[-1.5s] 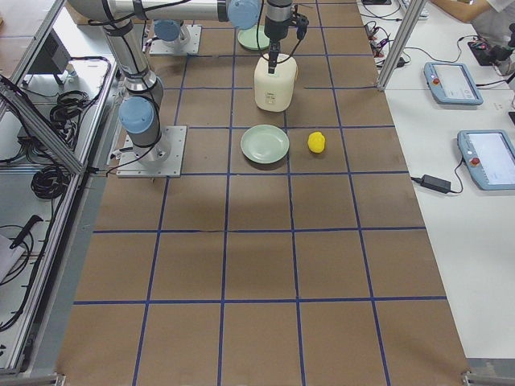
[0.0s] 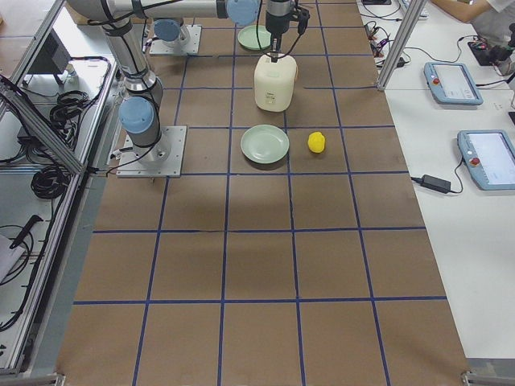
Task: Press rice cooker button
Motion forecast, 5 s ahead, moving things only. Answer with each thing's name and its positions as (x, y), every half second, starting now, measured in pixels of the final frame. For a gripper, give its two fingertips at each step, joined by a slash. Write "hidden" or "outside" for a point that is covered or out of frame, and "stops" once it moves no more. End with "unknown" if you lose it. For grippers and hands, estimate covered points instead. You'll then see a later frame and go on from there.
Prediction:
black robot gripper: (273, 62)/(275, 62) (273, 64)/(276, 64) (274, 65)/(276, 65) (274, 67)/(277, 67) (274, 69)/(276, 69) (273, 72)/(275, 72) stops

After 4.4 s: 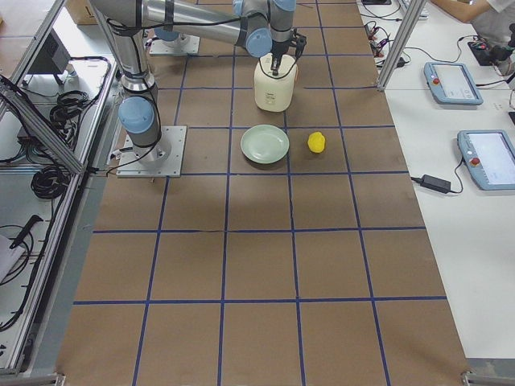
black robot gripper: (274, 76)/(277, 76) (276, 74)/(278, 74) (278, 69)/(280, 69) (281, 63)/(284, 63) stops

